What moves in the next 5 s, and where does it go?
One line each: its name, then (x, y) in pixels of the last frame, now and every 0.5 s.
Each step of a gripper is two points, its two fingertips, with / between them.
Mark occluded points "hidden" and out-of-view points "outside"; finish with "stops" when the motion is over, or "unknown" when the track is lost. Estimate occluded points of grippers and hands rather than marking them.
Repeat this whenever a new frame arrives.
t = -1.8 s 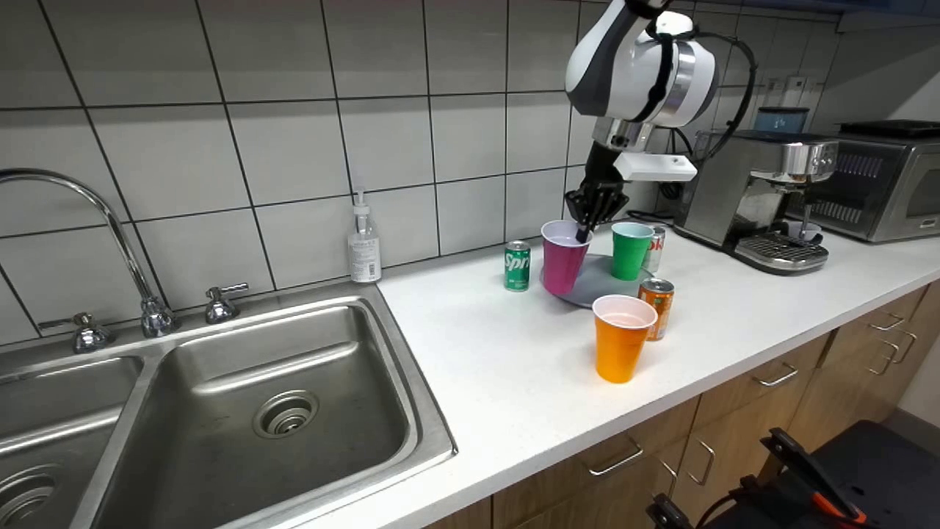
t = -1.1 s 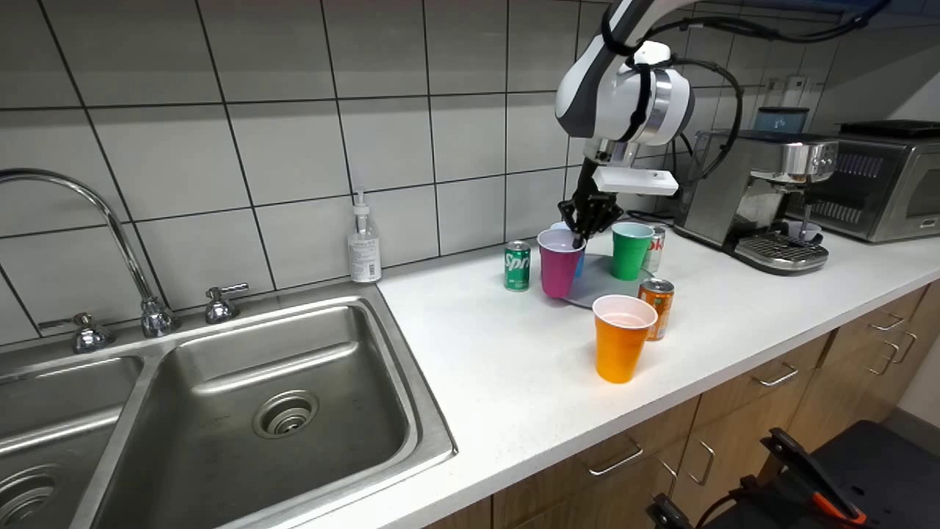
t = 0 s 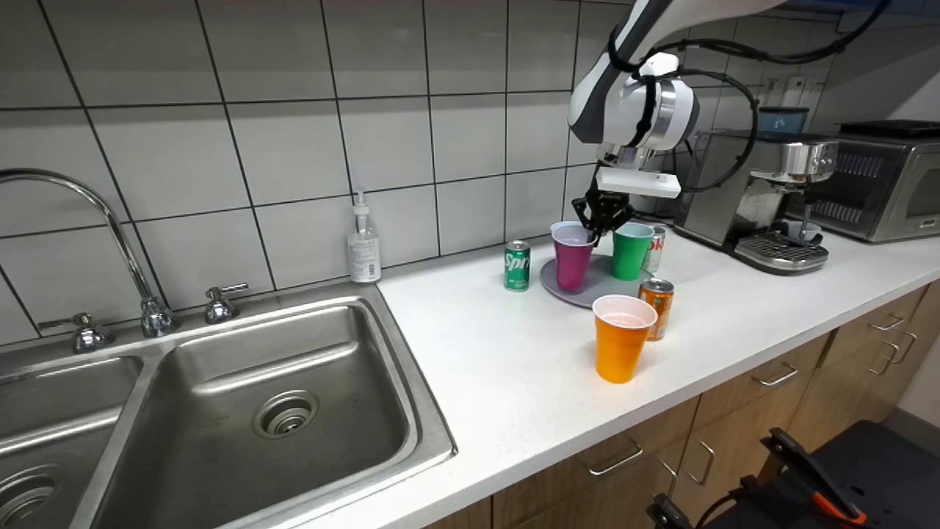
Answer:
gripper: (593, 246)/(591, 246) (595, 252)/(593, 252) (595, 256)/(593, 256) (602, 257)/(586, 255) (615, 241)/(578, 240) (620, 225)/(581, 228) (613, 235)/(577, 243) (609, 257)/(576, 271) (603, 275)/(574, 294) (607, 281)/(581, 304) (612, 294)/(588, 320)

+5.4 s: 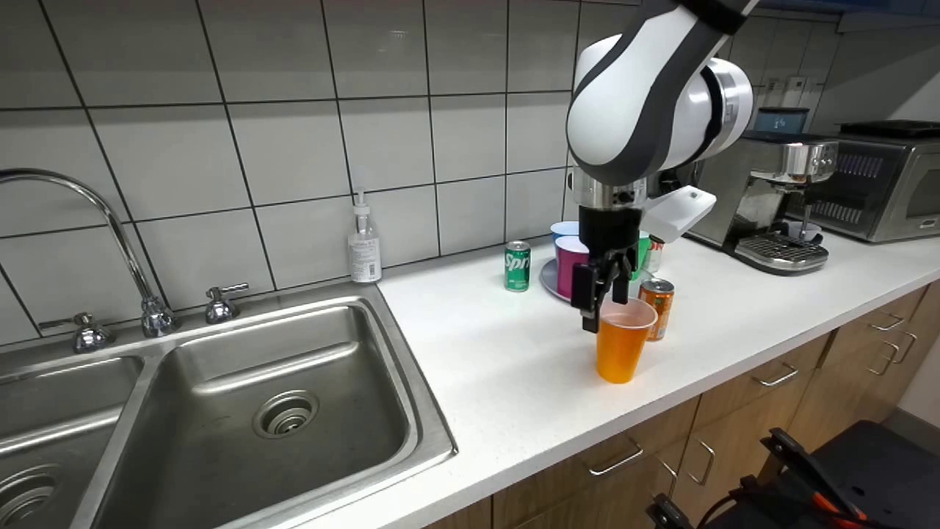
orange plastic cup: (621, 336) (621, 336) (621, 336) (622, 338) (623, 341) (620, 337) (612, 322) (607, 296) (608, 270) (620, 254) (636, 243)
gripper: (617, 302)/(593, 329) (621, 312)/(601, 341) (620, 319)/(601, 349) (616, 336)/(606, 353) (613, 340)/(612, 343) (614, 335)/(613, 337) (606, 321)/(605, 323) (600, 287)/(599, 289) (601, 263)/(600, 264) (611, 249)/(610, 250) (632, 236)/(631, 237)

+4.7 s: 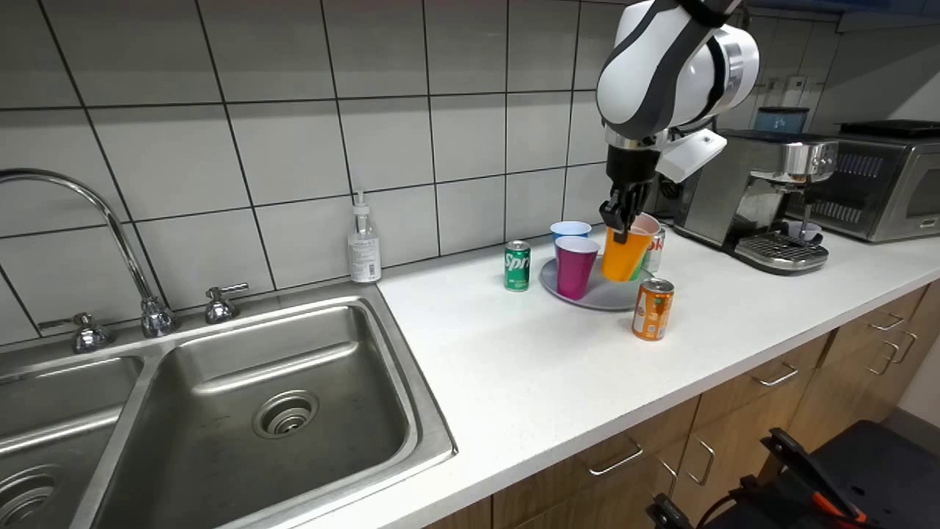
orange plastic cup: (629, 245) (639, 245) (634, 255) (627, 260) (628, 264) stops
gripper: (621, 240)/(620, 242) (637, 237)/(636, 239) (629, 252)/(628, 253) (622, 254)/(620, 255) (623, 259)/(622, 261) (624, 262)/(623, 263) (631, 257)/(621, 267) (633, 241)/(613, 260) (630, 227)/(606, 243) (647, 227)/(620, 244) (676, 239)/(646, 256)

